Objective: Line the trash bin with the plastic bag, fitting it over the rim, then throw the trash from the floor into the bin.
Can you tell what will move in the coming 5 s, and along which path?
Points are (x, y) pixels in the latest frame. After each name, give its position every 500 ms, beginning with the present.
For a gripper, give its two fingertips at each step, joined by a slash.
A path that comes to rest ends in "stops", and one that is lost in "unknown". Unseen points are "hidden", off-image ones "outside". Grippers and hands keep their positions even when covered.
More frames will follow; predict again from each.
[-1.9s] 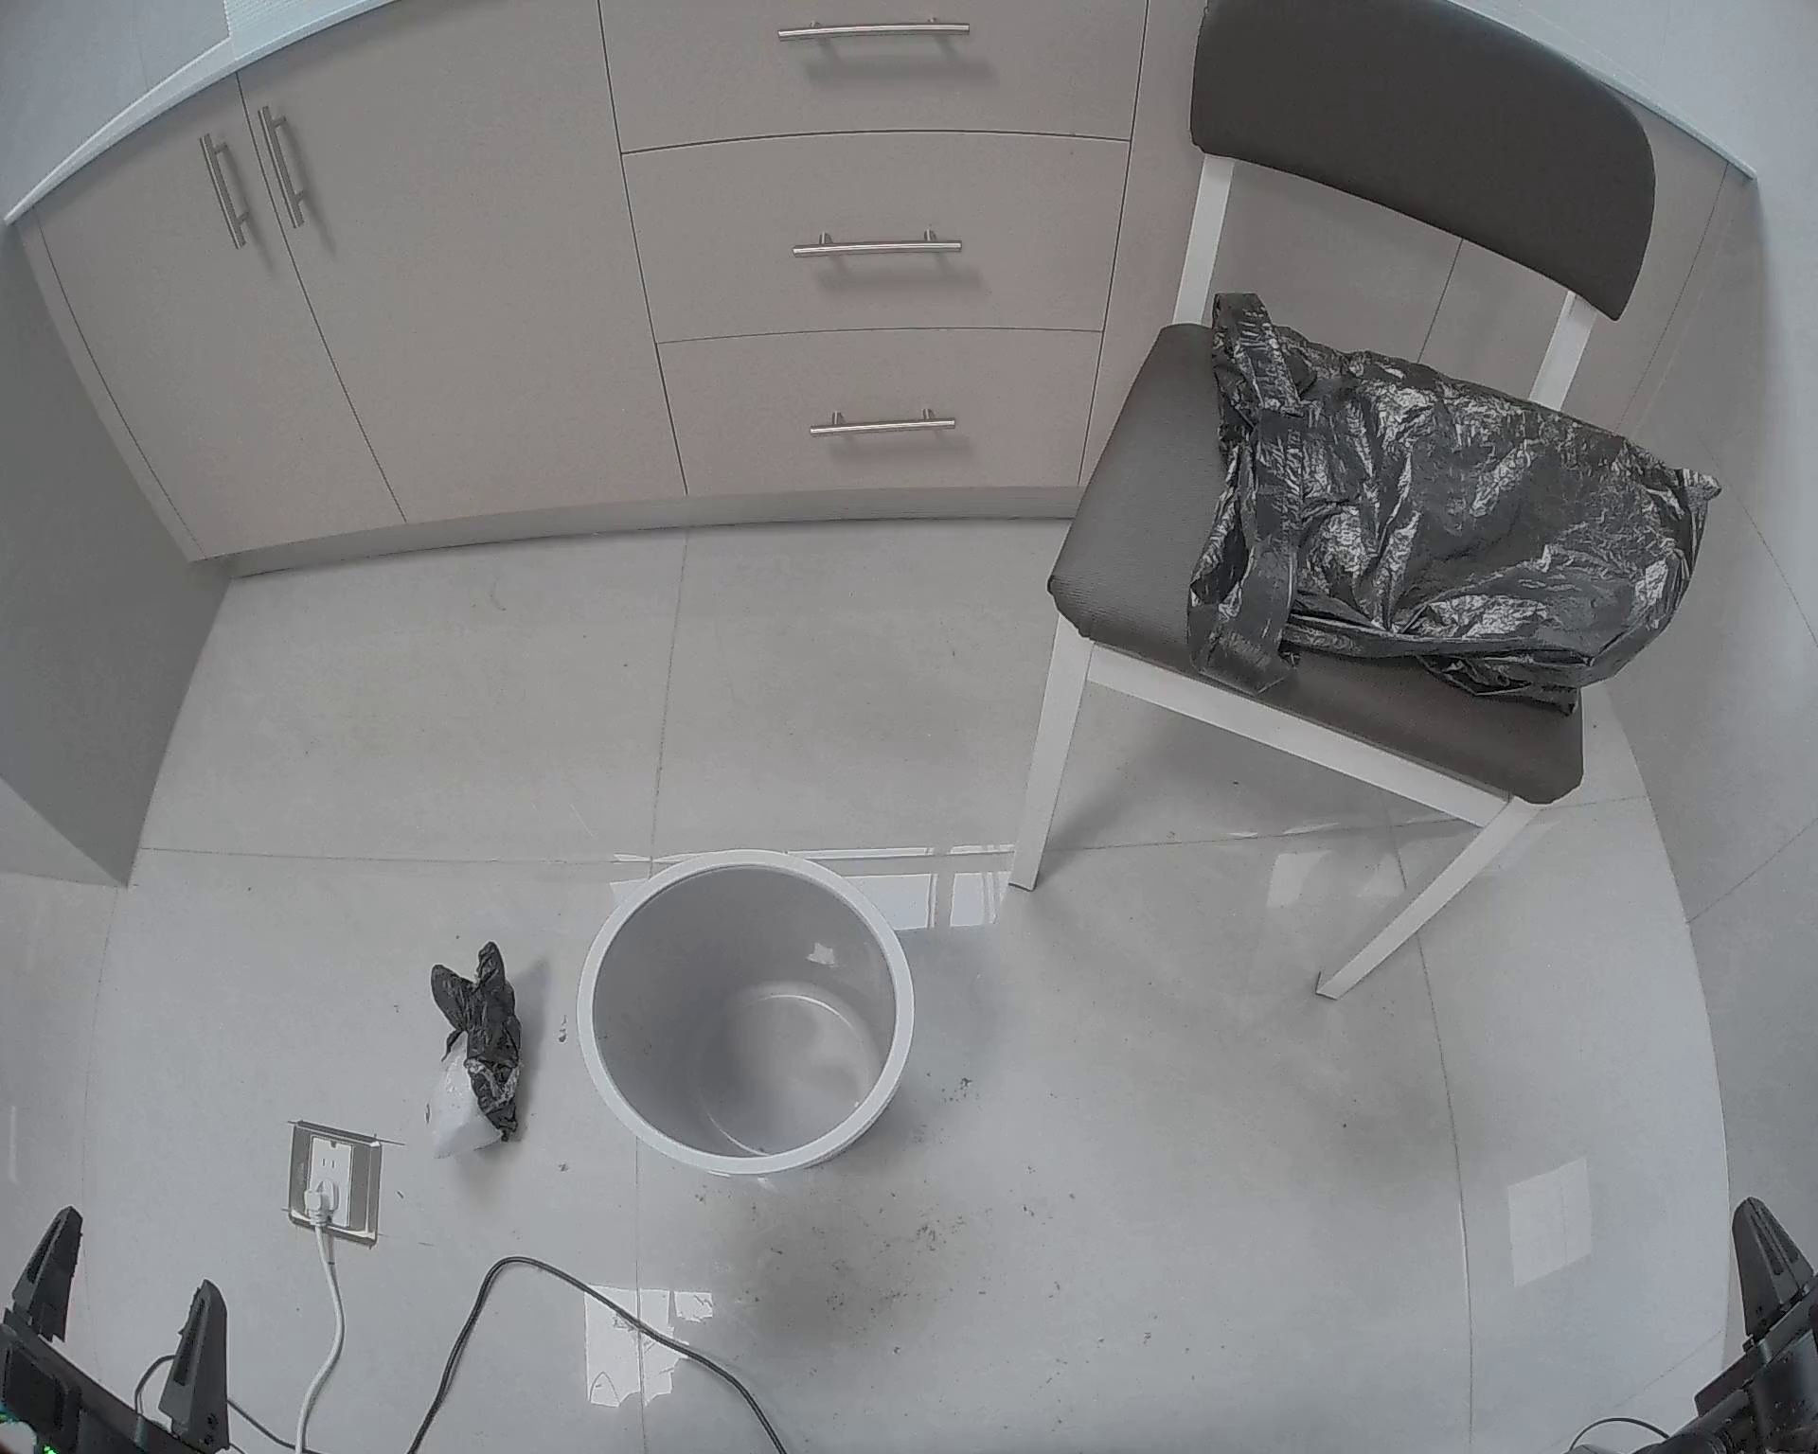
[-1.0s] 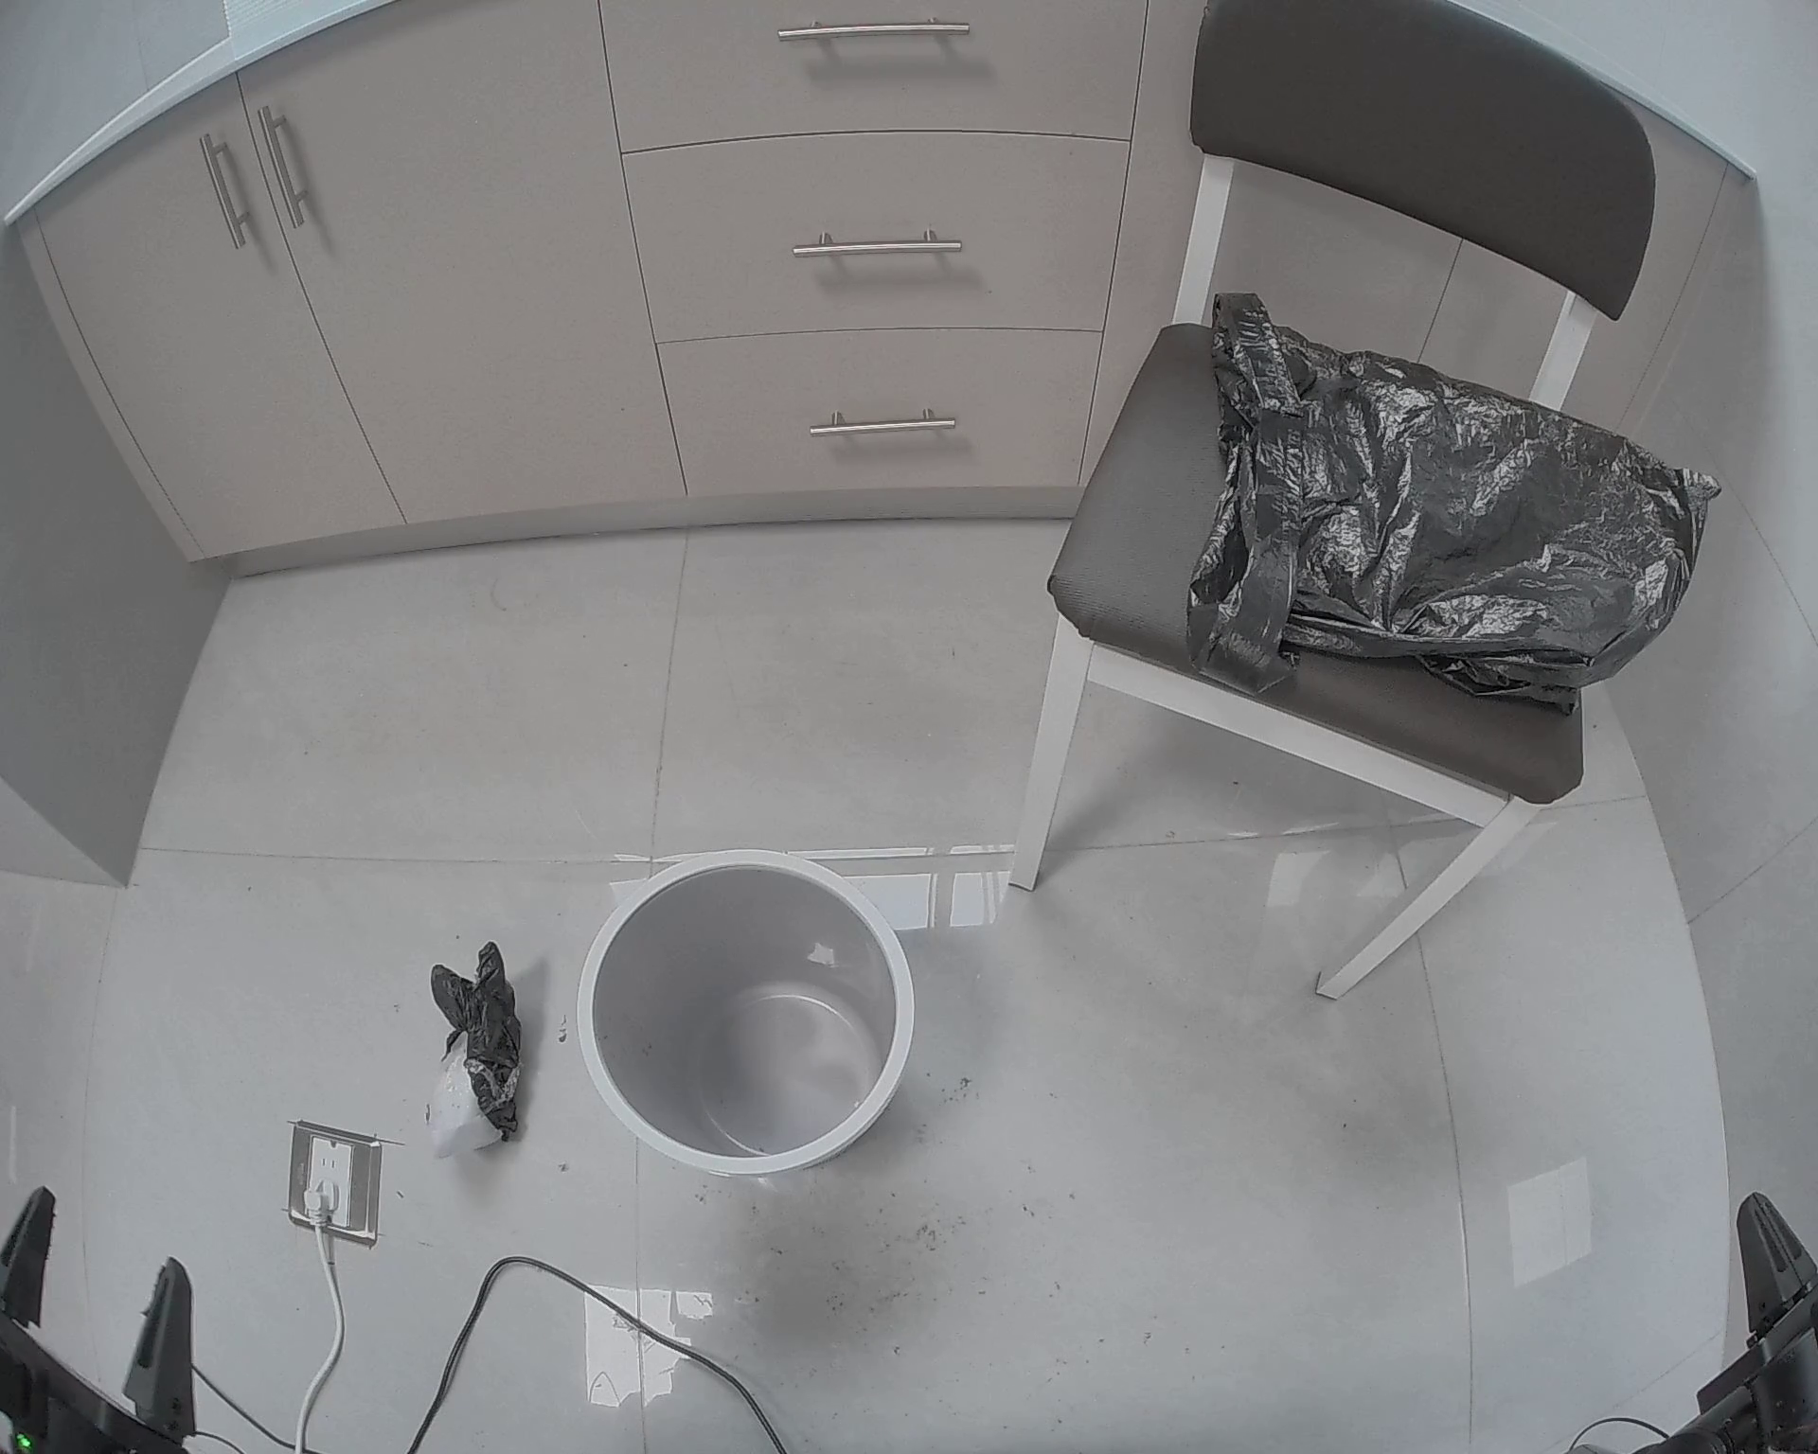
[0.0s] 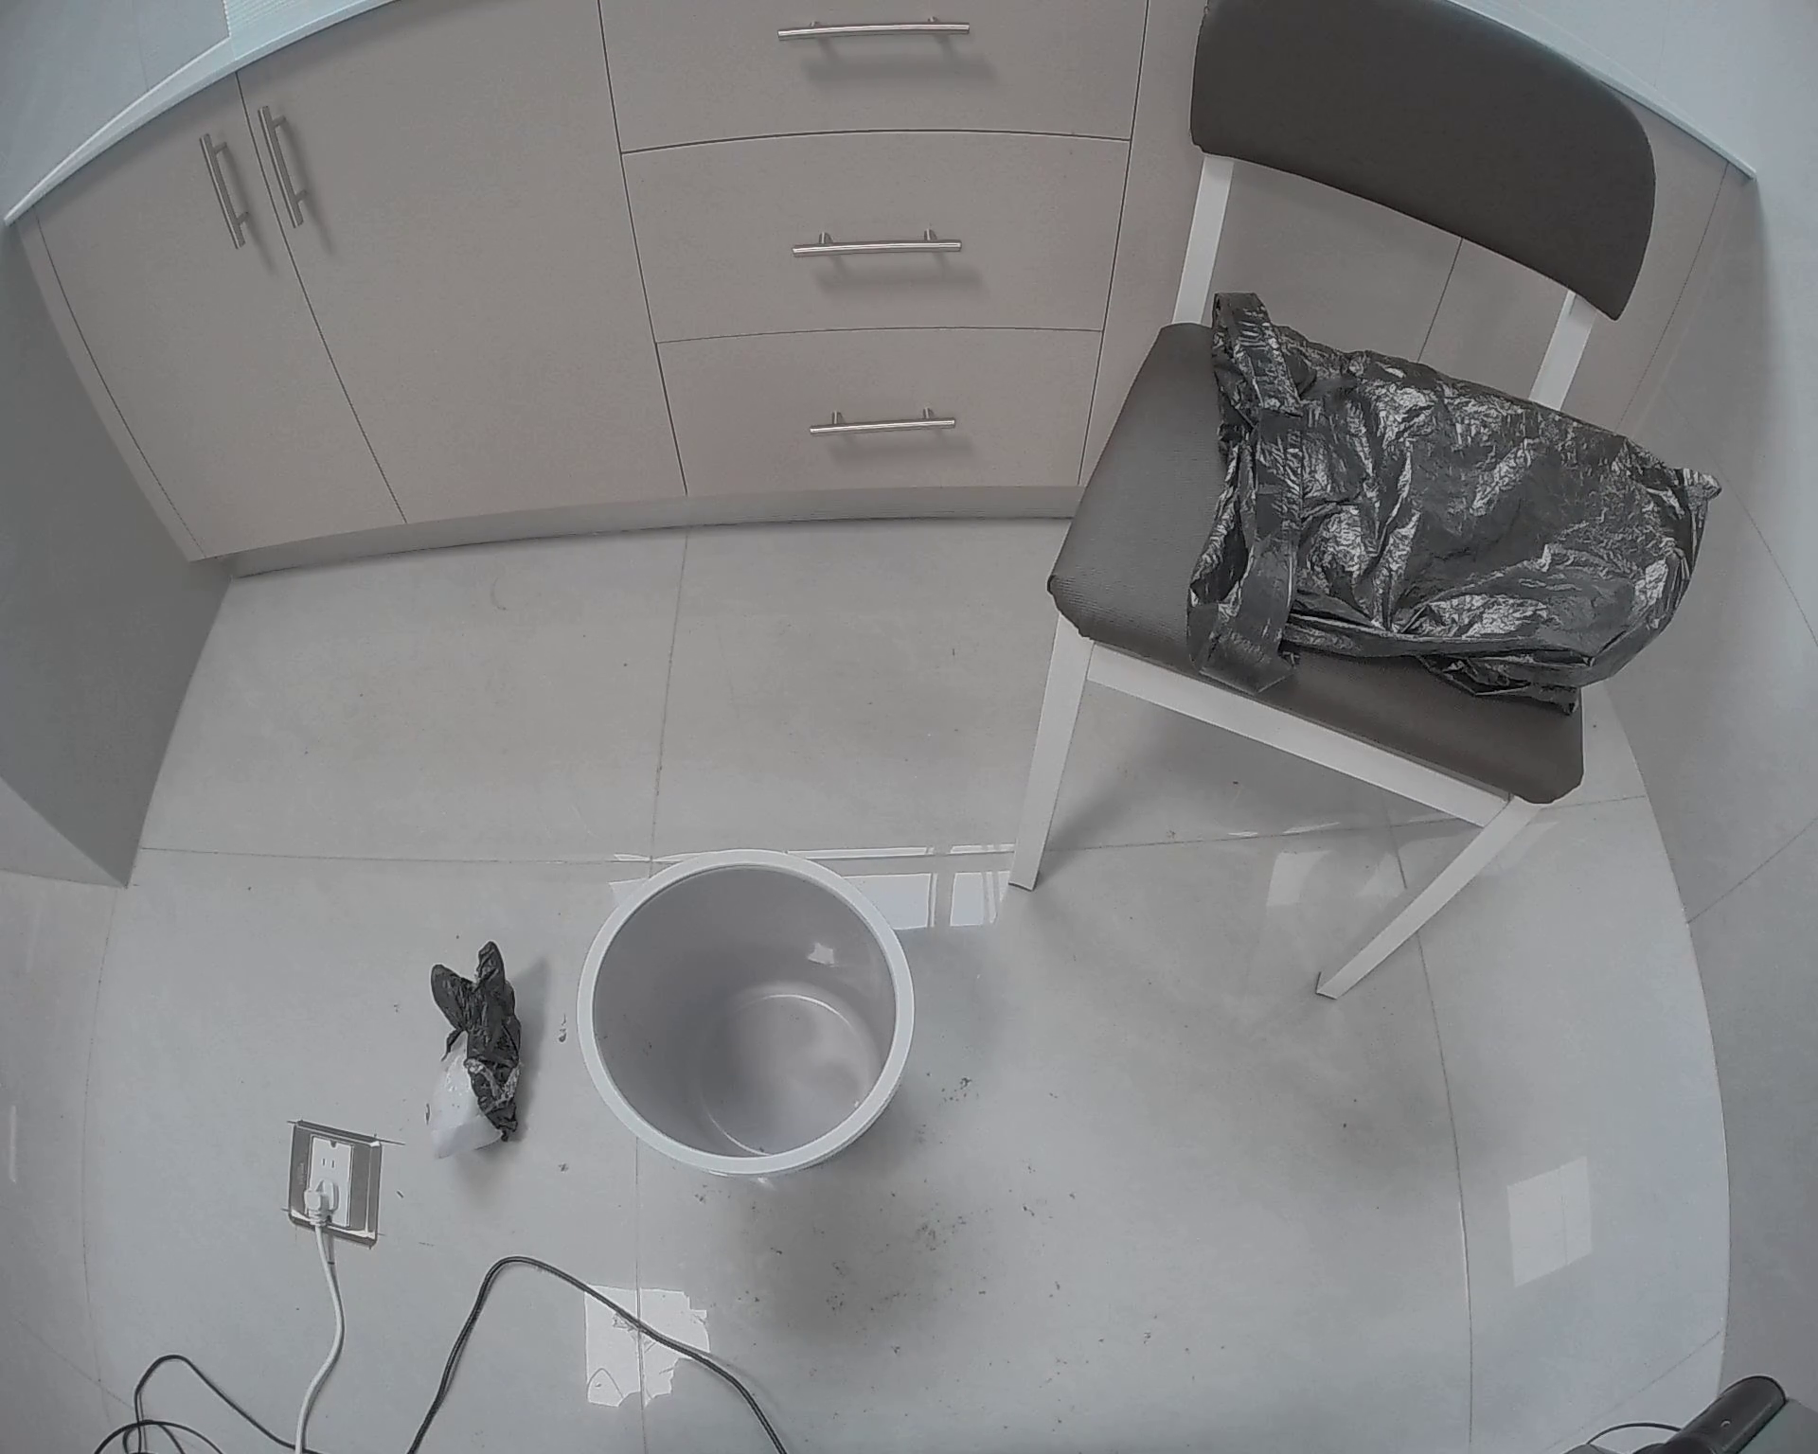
black plastic bag: (1440, 517) (1440, 517) (1440, 517) (1440, 517) (1440, 517) (1442, 515) (1445, 503) (1448, 488) (1446, 503) (1434, 594) (1427, 736)
robot's left gripper: outside outside/(73, 910) (156, 877)/(272, 857) (145, 770)/(277, 714) (191, 808)/(331, 763) (200, 800)/(340, 753) (200, 787)/(339, 736) (235, 784)/(370, 730) (285, 822)/(417, 783) (301, 845)/(428, 814) (365, 901)/(478, 899)
robot's right gripper: outside (1682, 411)/(1703, 428) (1206, 500)/(1372, 555) (1189, 489)/(1362, 528) (1225, 522)/(1384, 559) (1263, 568)/(1417, 602) (1360, 583)/(1368, 585) (1423, 545)/(1430, 548) (1390, 570)/(1396, 574) (1321, 572)/(1324, 579) (1397, 663)/(1398, 673)

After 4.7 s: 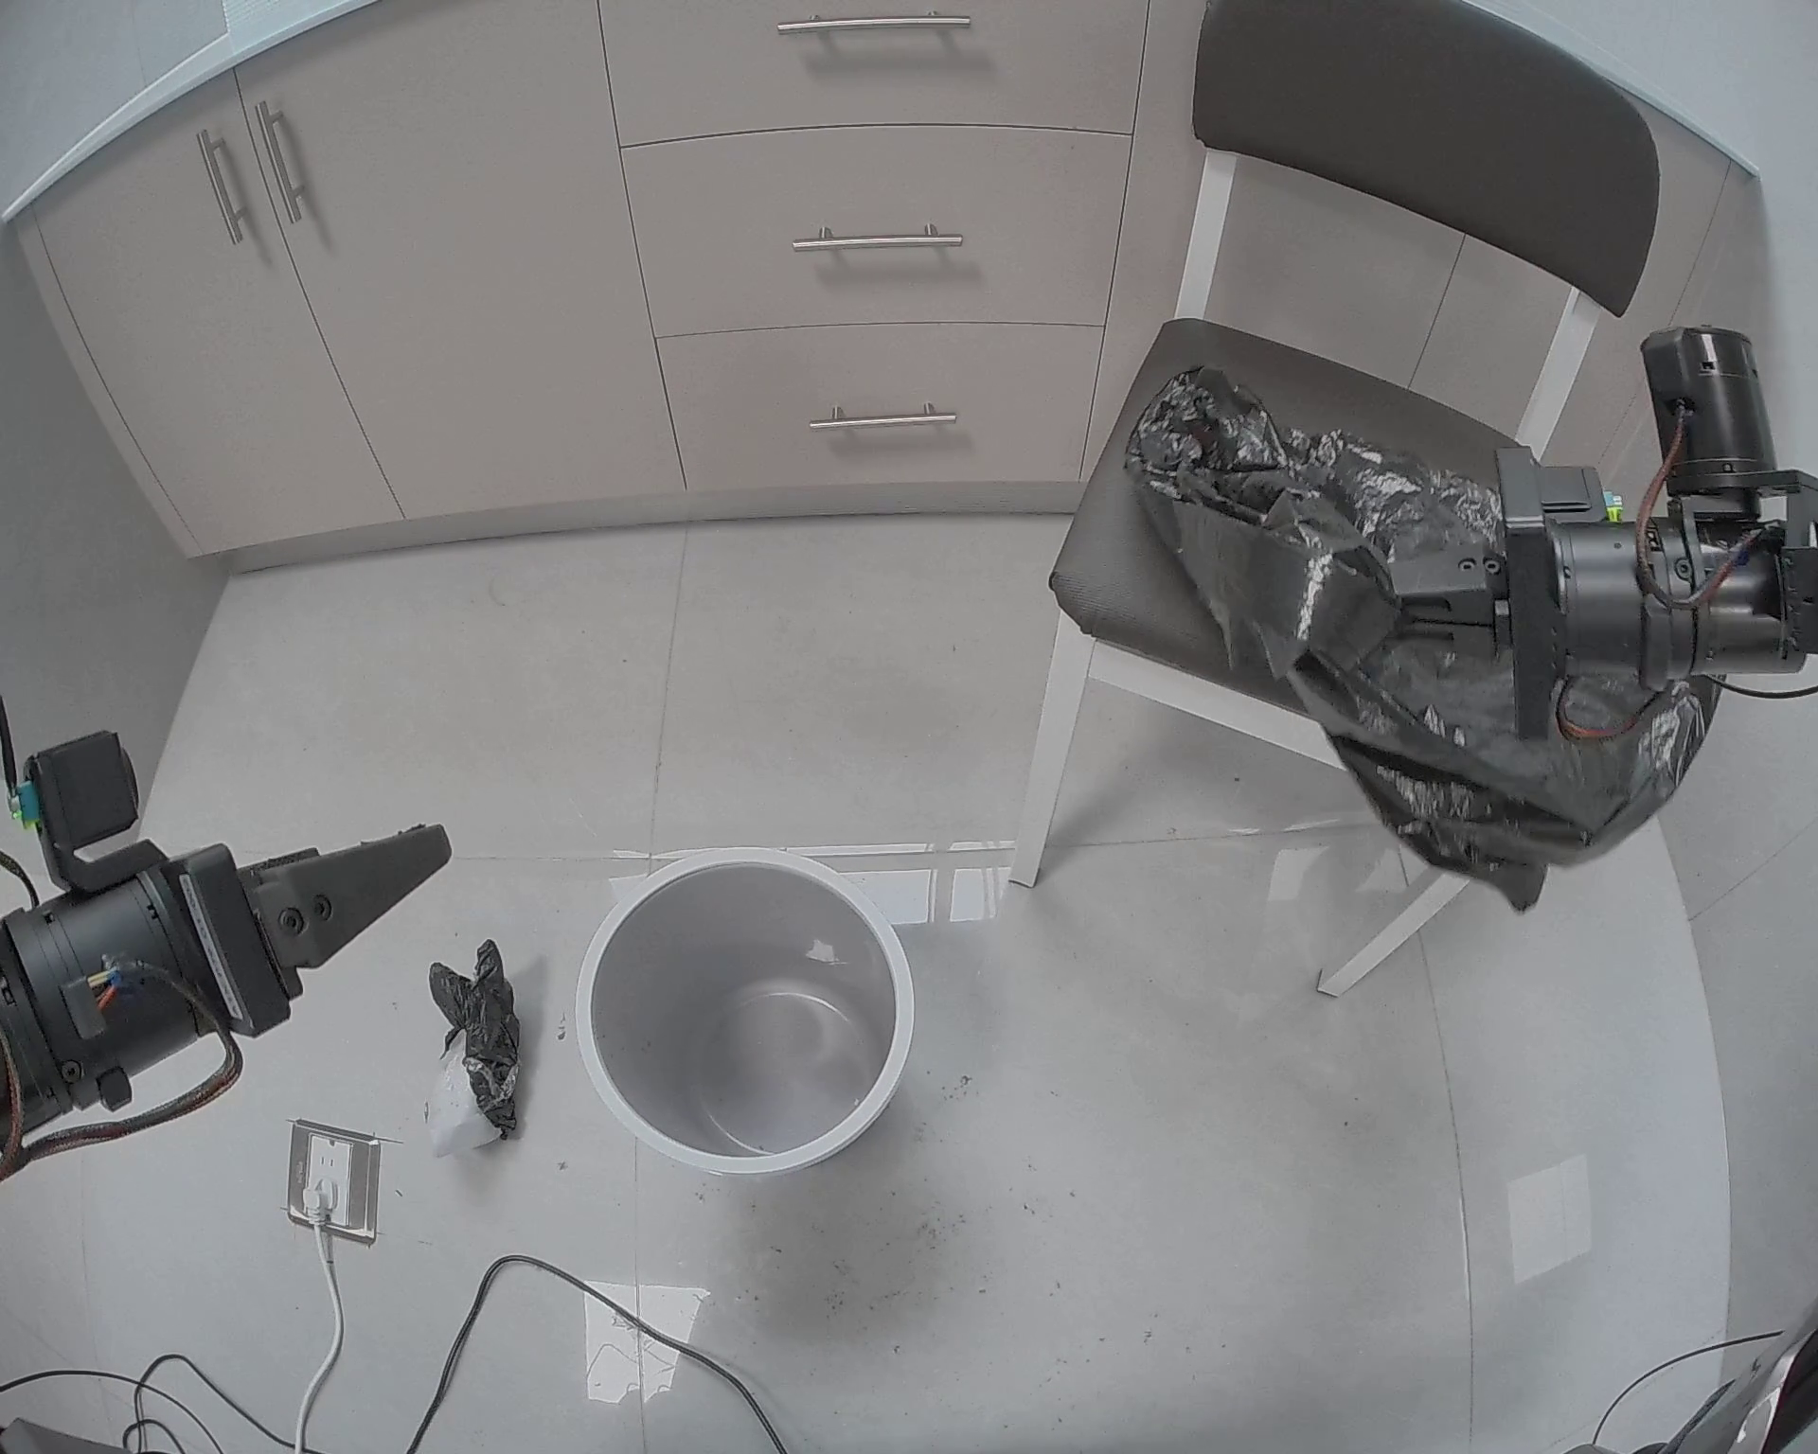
black plastic bag: (1429, 630) (1426, 807) (1423, 983) (1420, 1159) (1414, 1187) (1393, 1201) (1362, 1205) (1349, 1204) (1325, 1226) (1324, 1227) (1342, 1225)
robot's left gripper: (321, 868)/(442, 848) (427, 902)/(536, 874) (641, 880)/(761, 756) (741, 846)/(859, 701) (825, 925)/(947, 788) (883, 962)/(1019, 840) (924, 1020)/(1071, 907) (951, 1069)/(1112, 976) (933, 1066)/(1093, 991) (969, 1092)/(1125, 1015) (976, 1099)/(1132, 1023)
robot's right gripper: (1326, 606)/(1329, 615) (1496, 689)/(1495, 700) (1693, 761)/(1685, 772) (1803, 1153)/(1791, 1152) (1703, 1259)/(1692, 1248) (1579, 1425)/(1569, 1405) (1589, 1402)/(1577, 1380) (1532, 1395)/(1524, 1370) outside (1480, 1394)/(1473, 1363) (1491, 1334)/(1485, 1305)

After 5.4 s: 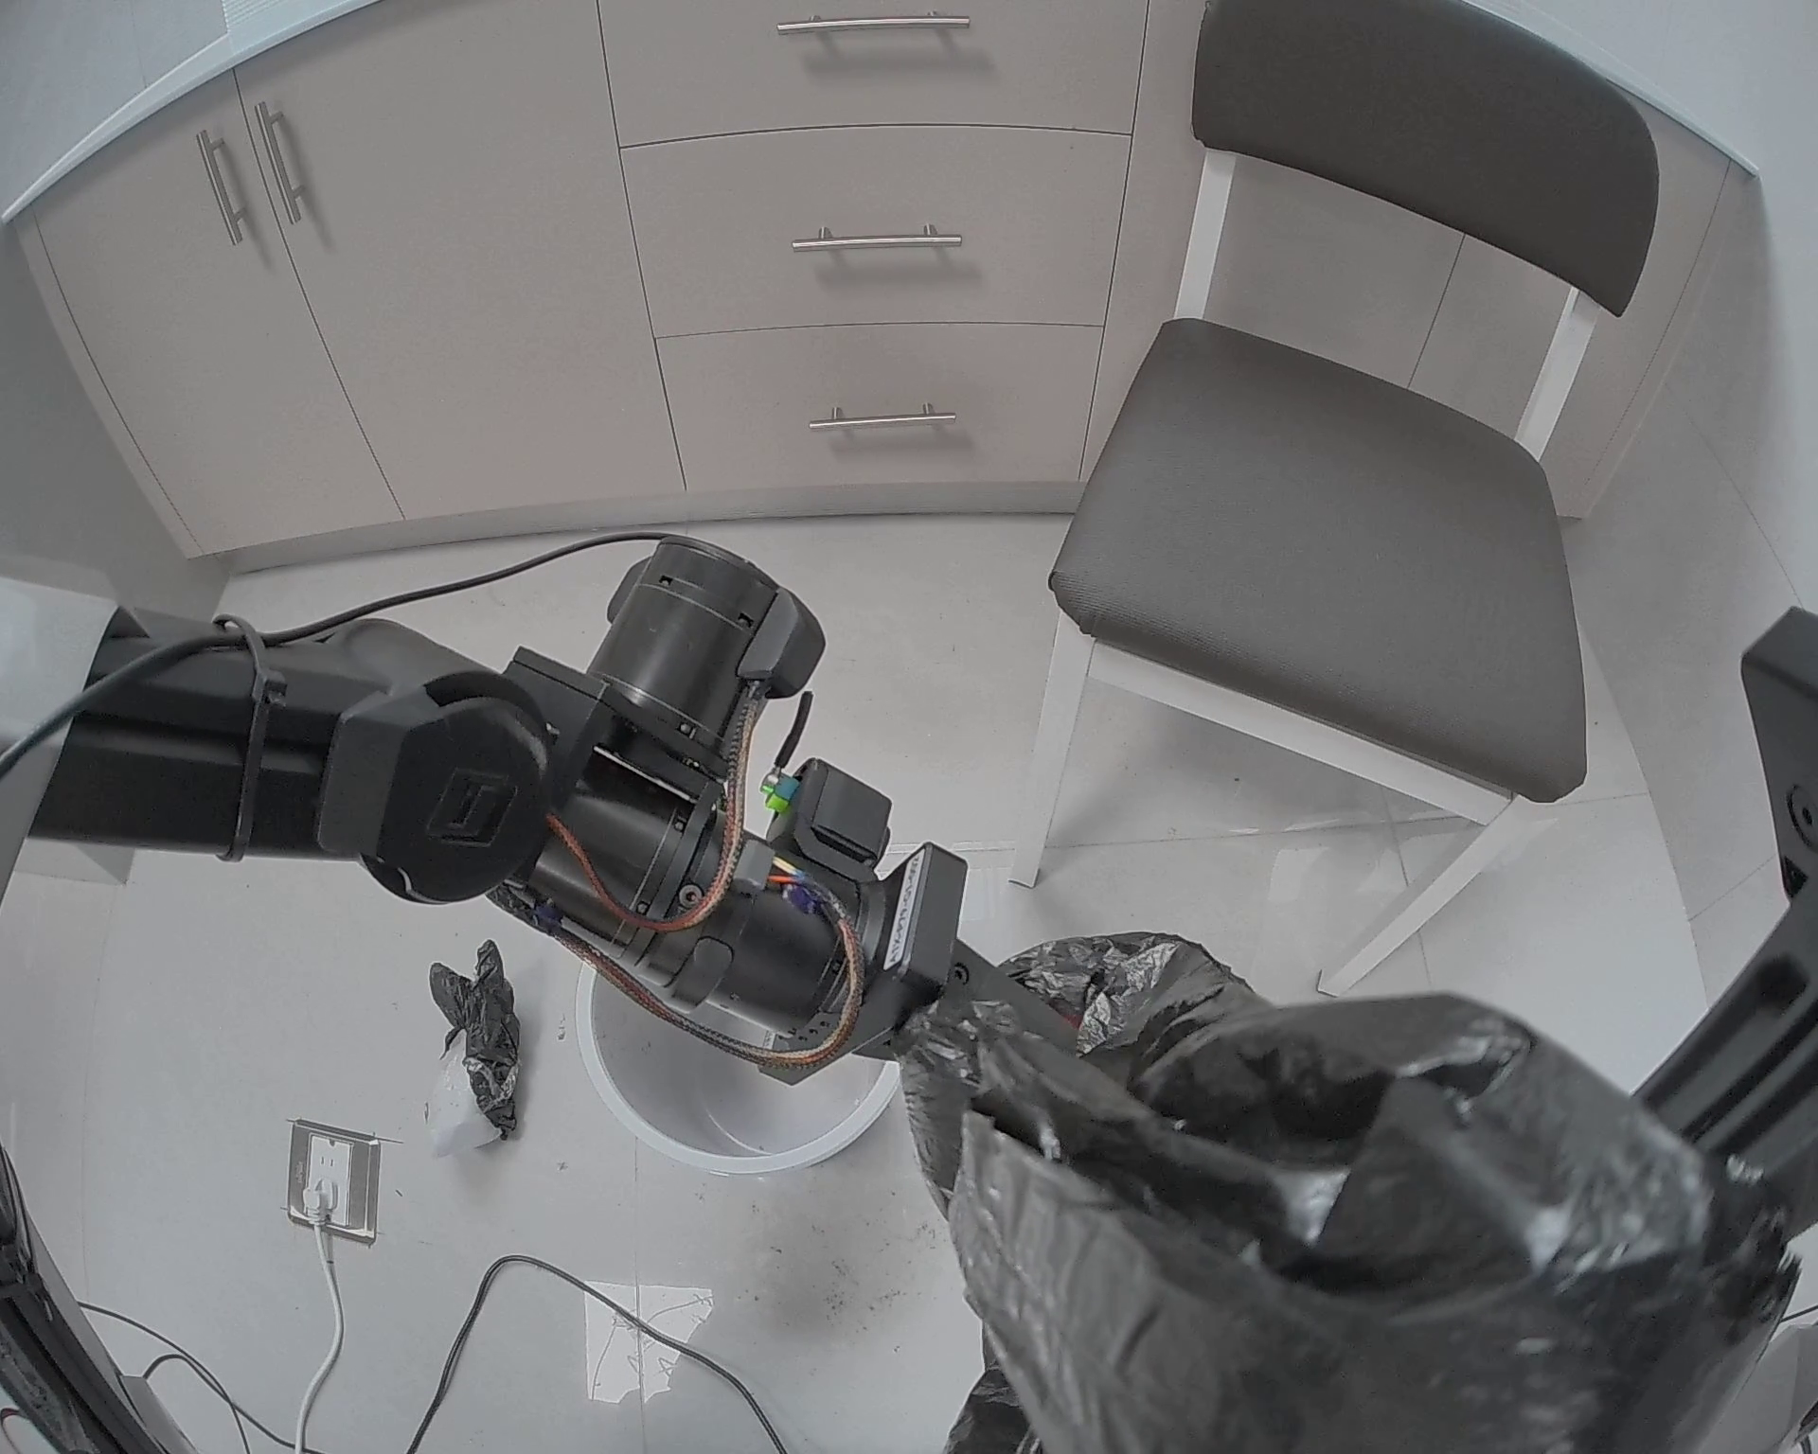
black plastic bag: (1335, 1227) (1179, 1187) (963, 1064) (852, 1003) (762, 937) (733, 864) (666, 881) (589, 871) (604, 861) (641, 855) (679, 849)
robot's left gripper: (1030, 1073)/(1071, 1054) (1036, 999)/(1043, 995) (804, 853)/(808, 848) (699, 838)/(703, 832) (590, 775)/(593, 770) (559, 745)/(562, 739) (525, 704)/(527, 697) (474, 691)/(476, 685) (508, 664)/(511, 659) (536, 704)/(540, 700) (541, 702)/(544, 698)
robot's right gripper: (1488, 1330)/(1482, 1300) (1295, 1177)/(1298, 1154) (1084, 928)/(1093, 918) (842, 605)/(854, 604) (860, 674)/(871, 673) (835, 550)/(846, 550) (737, 591)/(749, 590) (653, 645)/(665, 643) (663, 626)/(673, 624) (690, 612)/(700, 610) (707, 624)/(716, 622)

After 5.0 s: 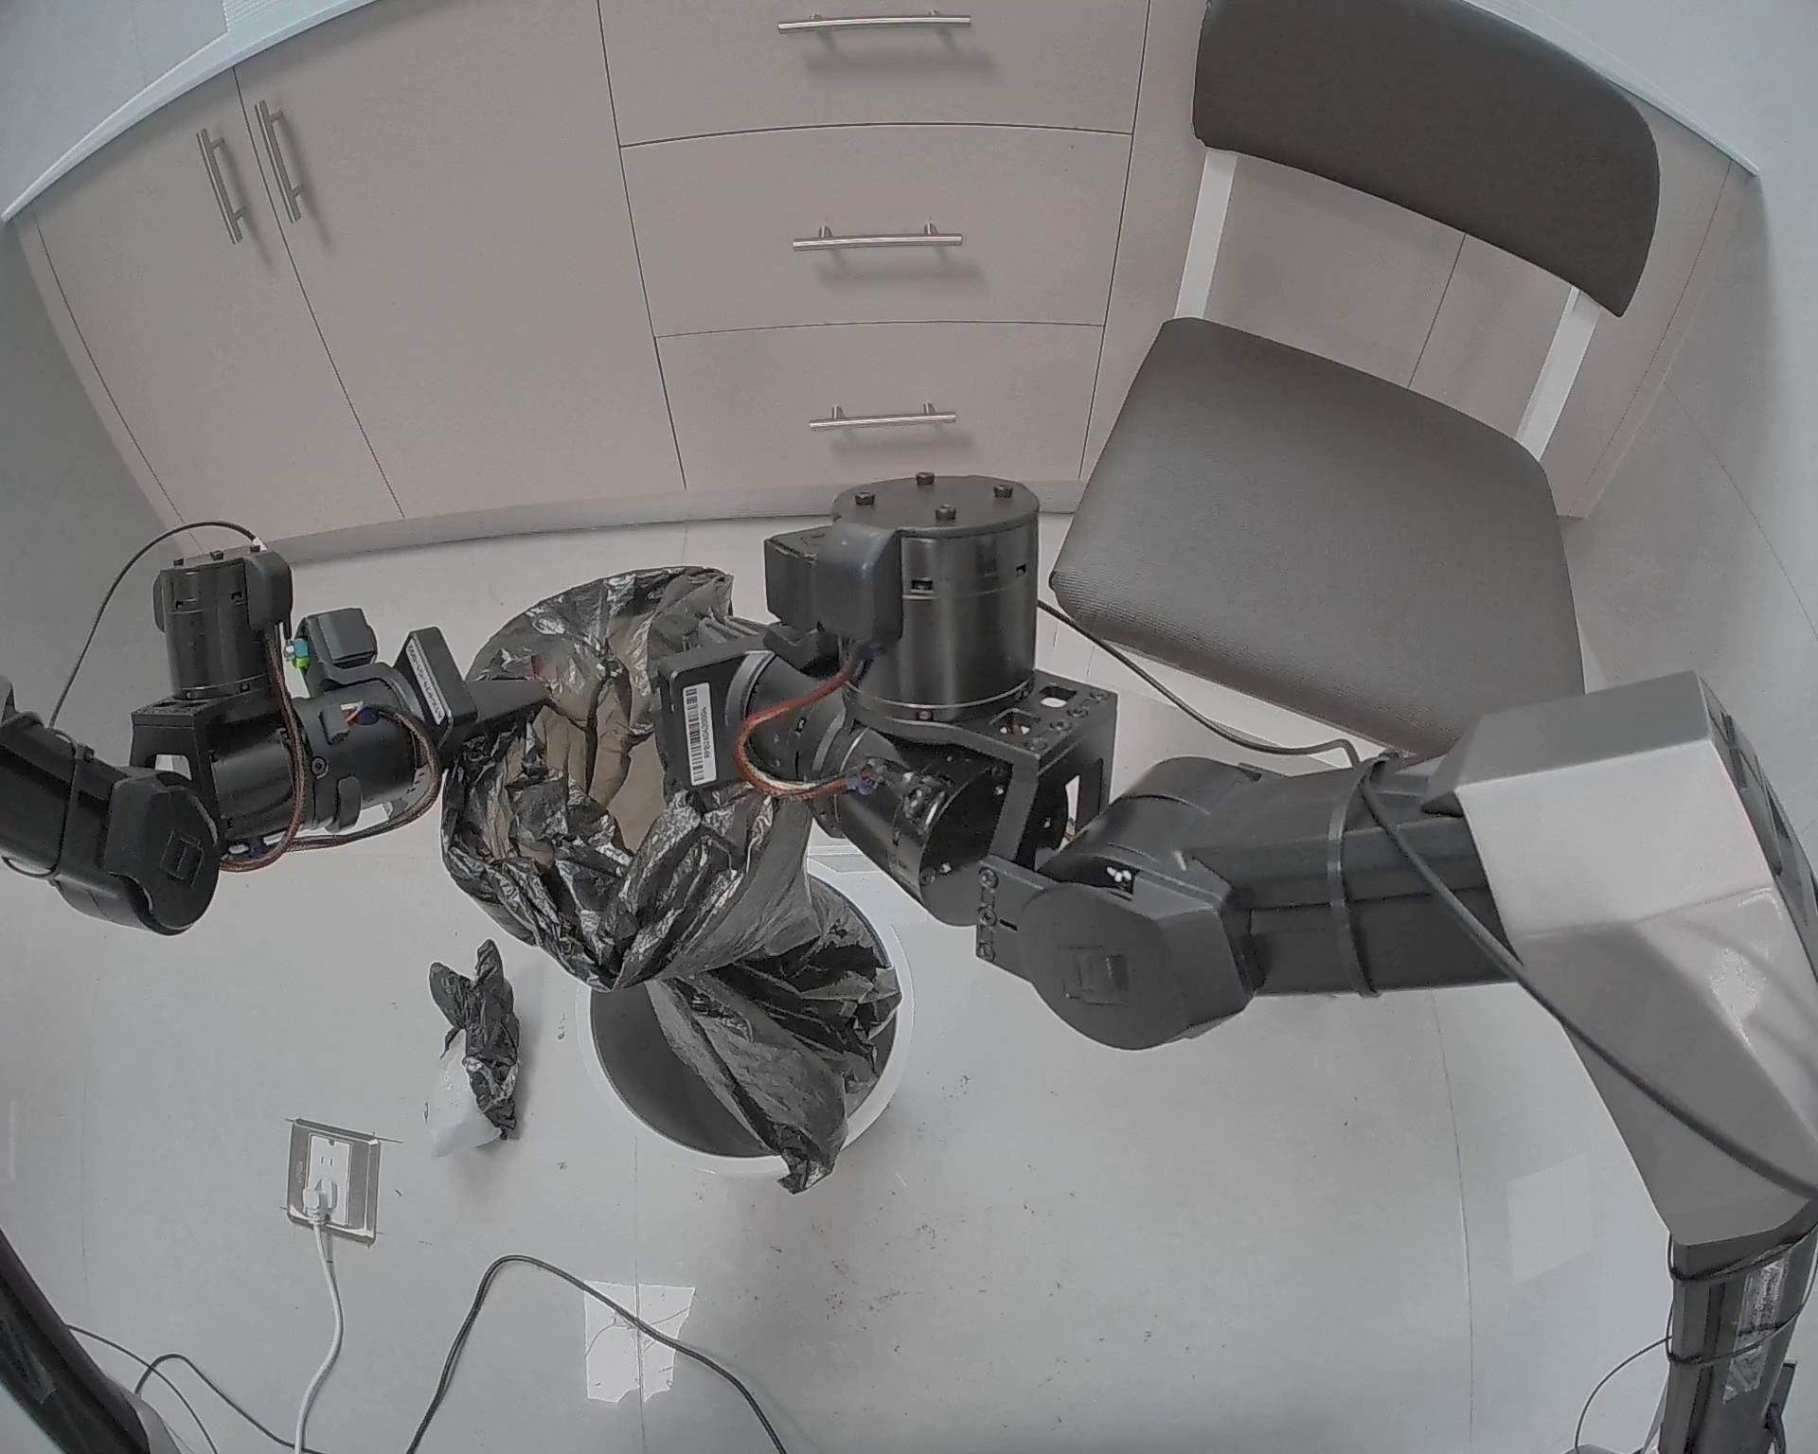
black plastic bag: (679, 849) (682, 849) (685, 849) (691, 889) (709, 924) (722, 935) stops
robot's left gripper: (541, 702)/(544, 698) (554, 701)/(557, 698) (540, 728)/(543, 724) (558, 825)/(562, 823) (590, 879)/(593, 876) (618, 918)/(623, 916) stops
robot's right gripper: (707, 624)/(716, 622) (710, 625)/(719, 623) (706, 680)/(714, 678) (740, 736)/(748, 734) (821, 781)/(828, 779) (855, 863)/(862, 860) (911, 881)/(1014, 848) (860, 896)/(1004, 850) (780, 926)/(925, 872) (771, 840)/(920, 800) (840, 835)/(979, 804)

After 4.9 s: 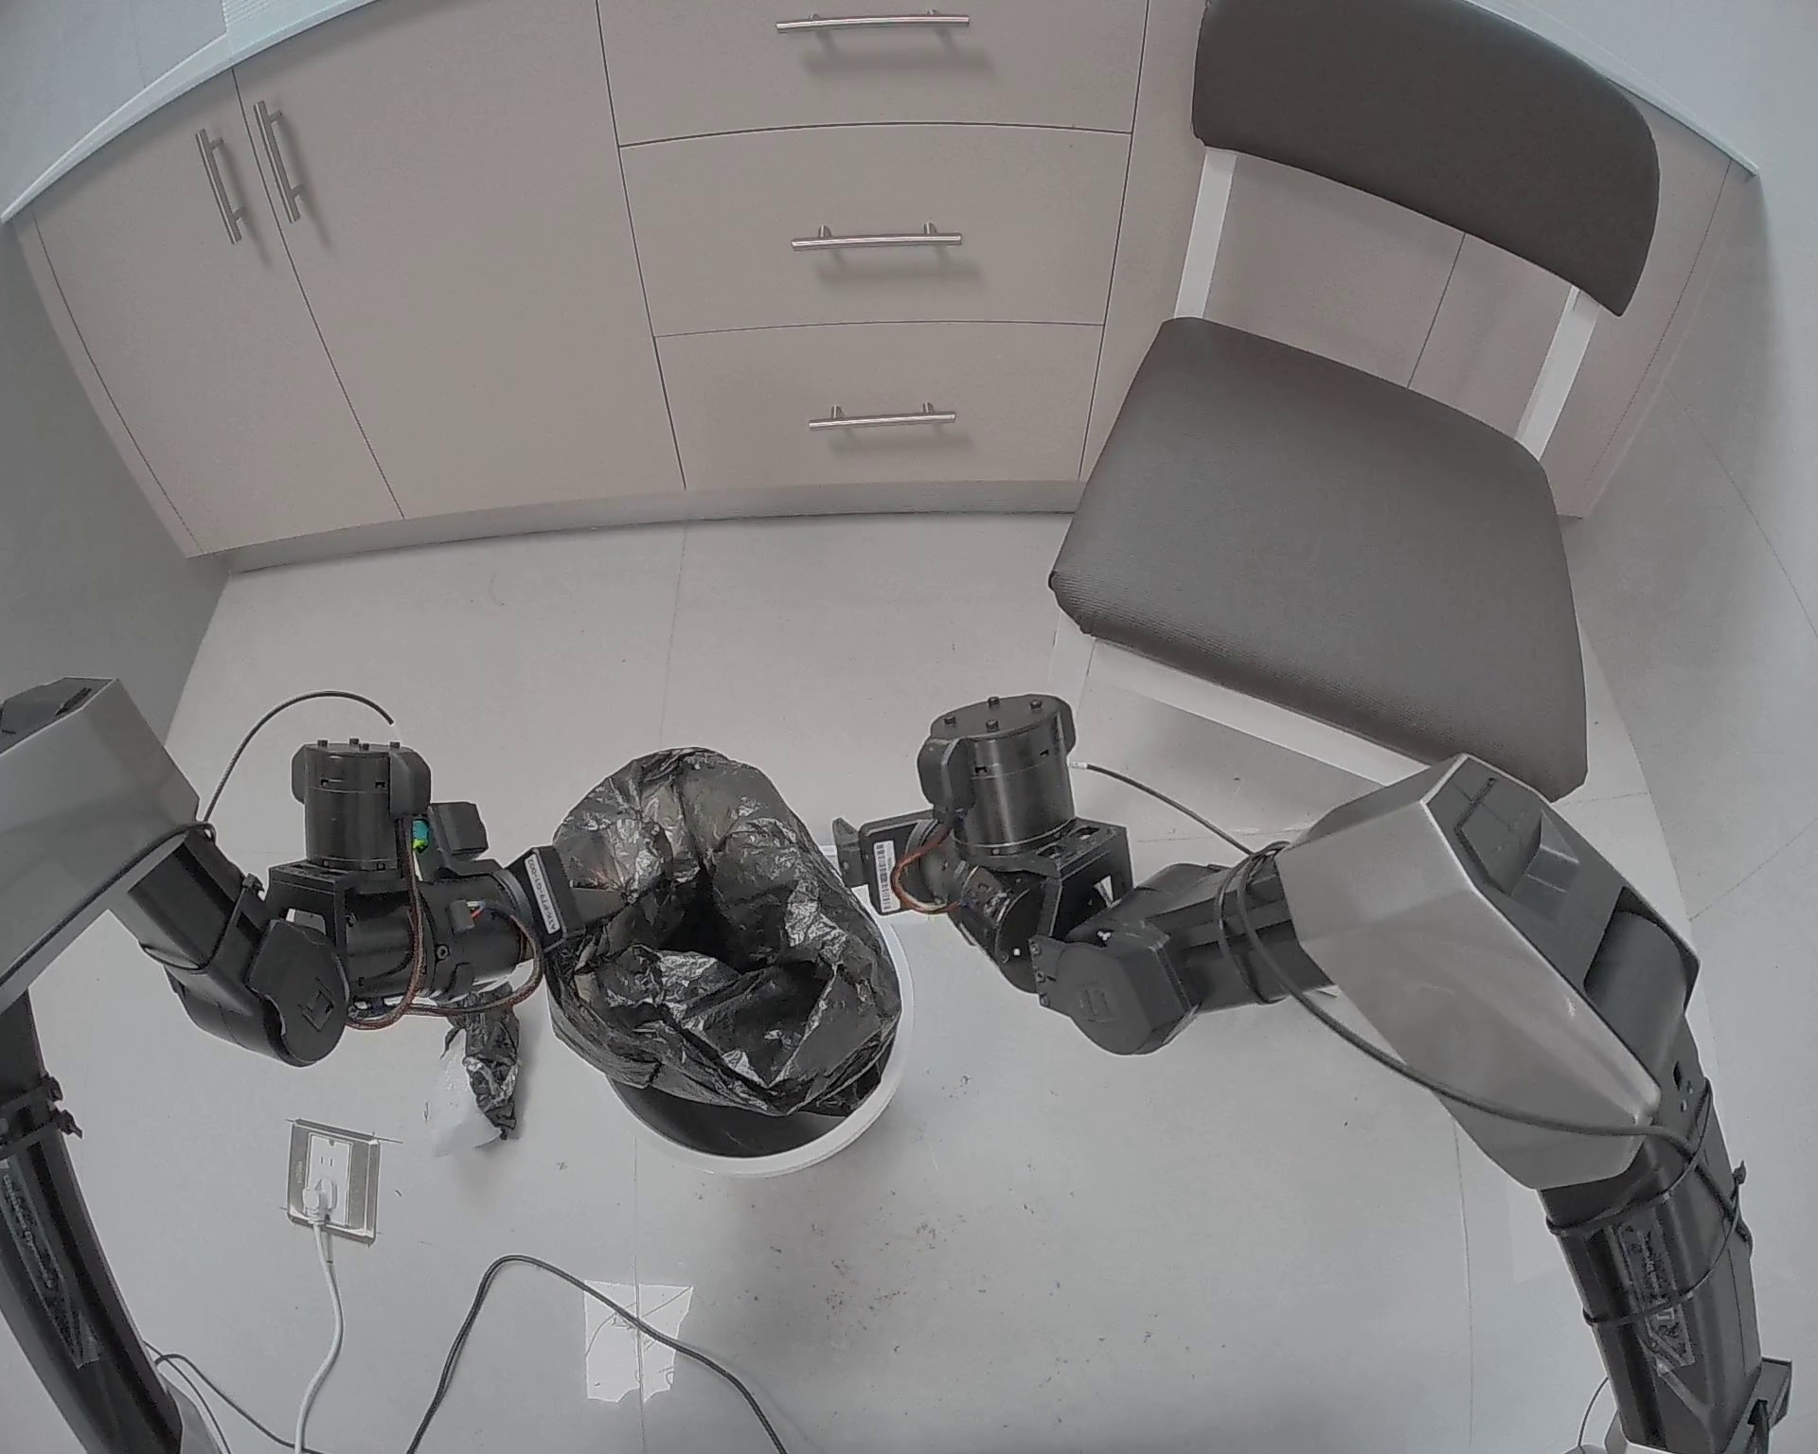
black plastic bag: (722, 940) (713, 948) (713, 950) (713, 948) (712, 938) (708, 935) (702, 942) (697, 950) (693, 955) stops
robot's right gripper: (843, 822)/(983, 792) (804, 913)/(943, 873) (779, 985)/(916, 937) (820, 984)/(948, 930) (866, 929)/(993, 879) (893, 899)/(1022, 854) (850, 894)/(984, 848) (798, 941)/(932, 890) (787, 983)/(916, 929) (774, 1007)/(900, 951) (769, 1022)/(893, 965)

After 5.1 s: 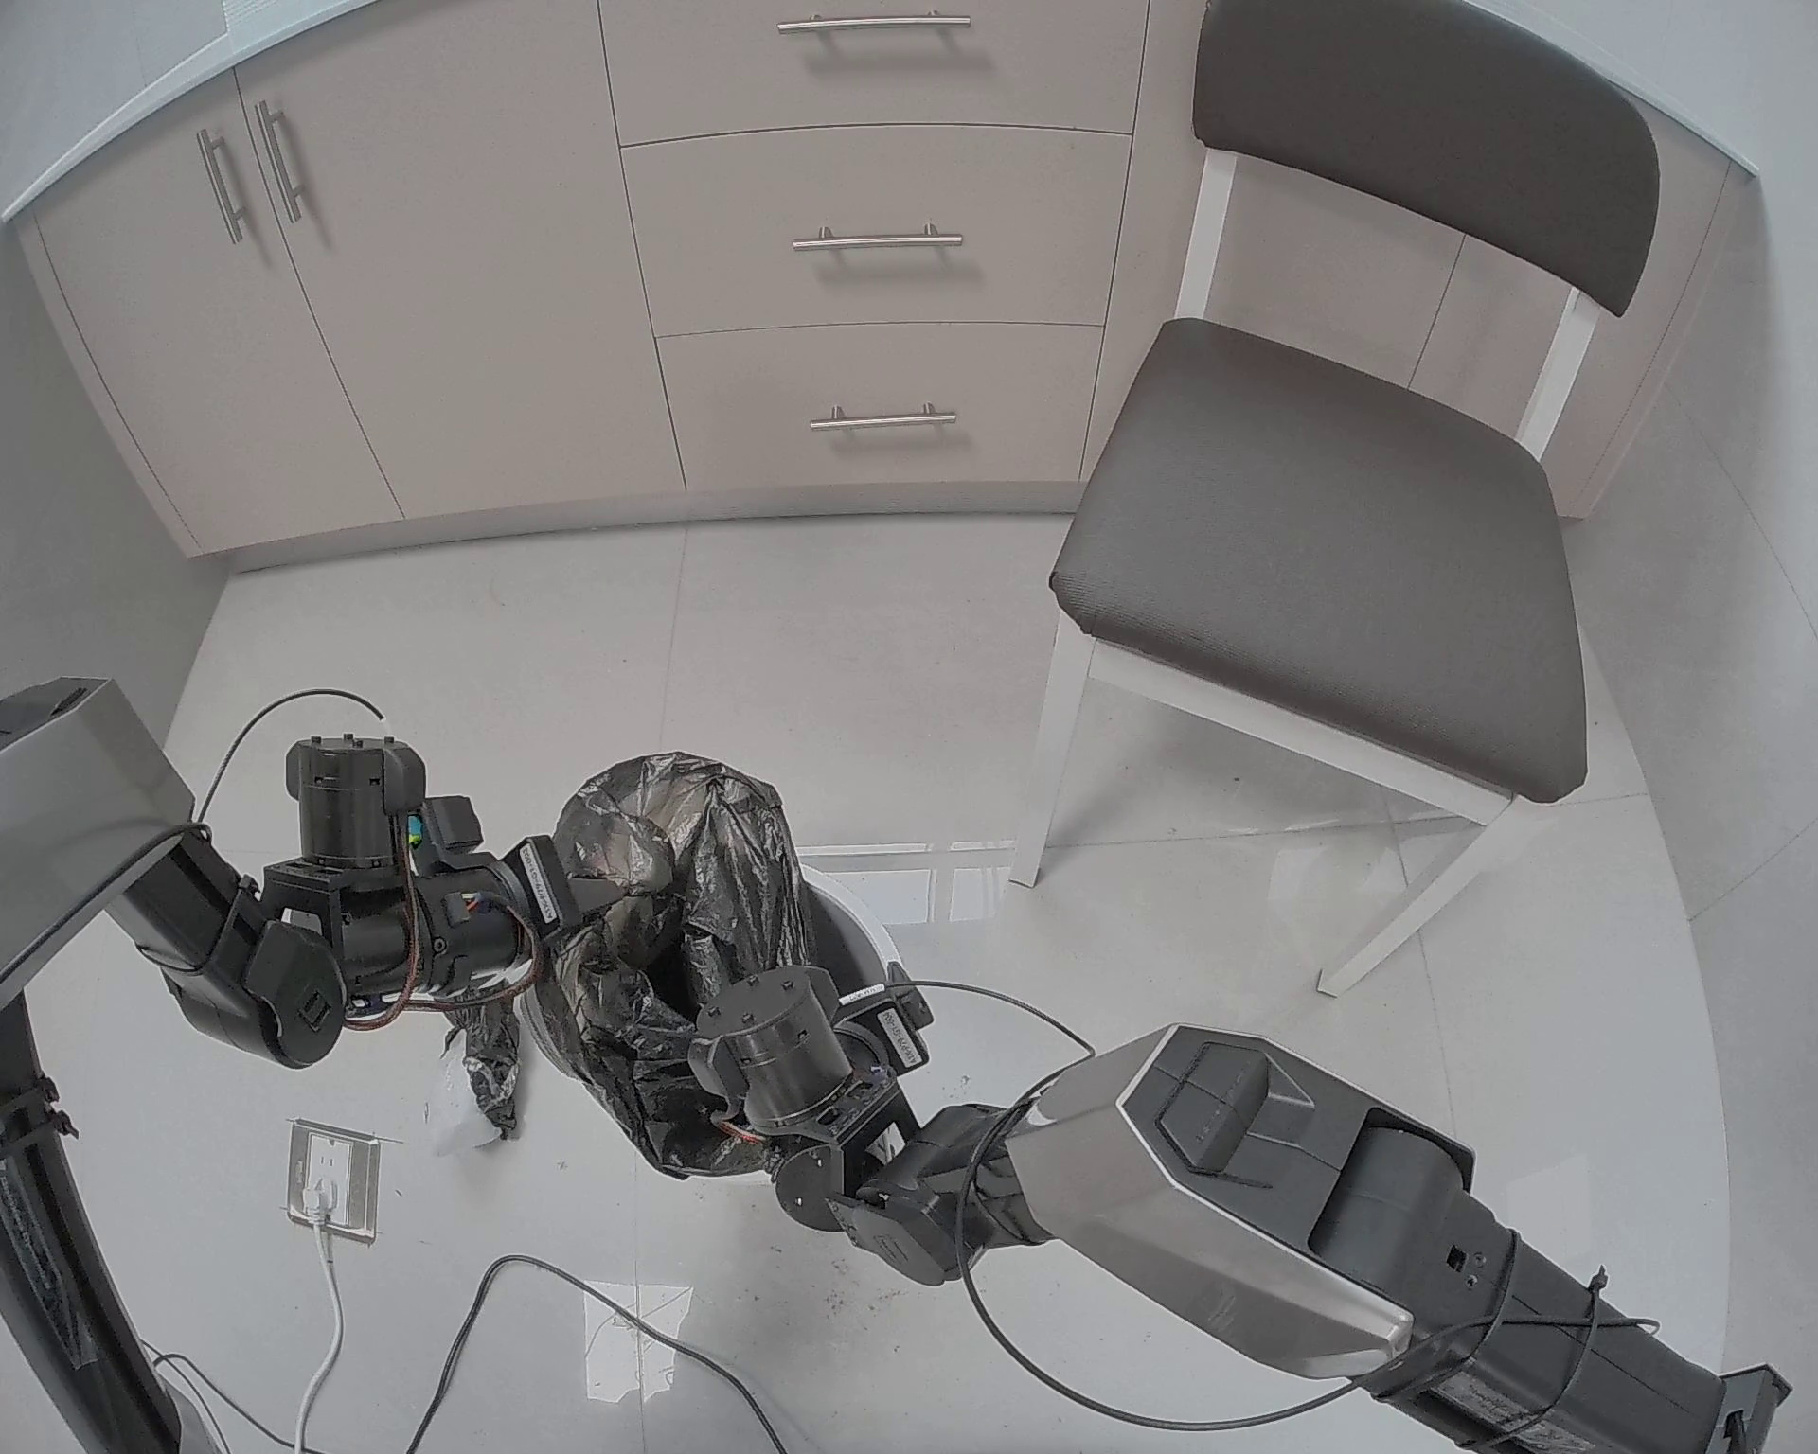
black plastic bag: (687, 966) (689, 966) (695, 968) (696, 968) (696, 968) (702, 966) (709, 963) (721, 965) (729, 966) (730, 968) (748, 968)
white round trash bin: (736, 1008) (738, 1008) (738, 1017) (738, 1020) (738, 1020) (746, 1018) (756, 1017) (763, 1017) (766, 1017) (767, 1017) (812, 1030)
robot's left gripper: (615, 899)/(619, 896) (617, 899)/(620, 897) (616, 900)/(619, 898) (619, 900)/(623, 898) (619, 901)/(623, 899) (619, 902)/(623, 900) (620, 906)/(624, 903) (632, 912)/(635, 909) (649, 911)/(653, 908) stops
robot's right gripper: (767, 1022)/(889, 966) (821, 976)/(826, 974) (788, 1022)/(794, 1021) (710, 957)/(846, 931) (729, 1003)/(867, 973) (763, 1070)/(892, 1036) (826, 1043)/(833, 1042) (853, 1053)/(859, 1053) (893, 1008)/(900, 1008) (774, 1013)/(917, 1005) (784, 1084)/(920, 1068)

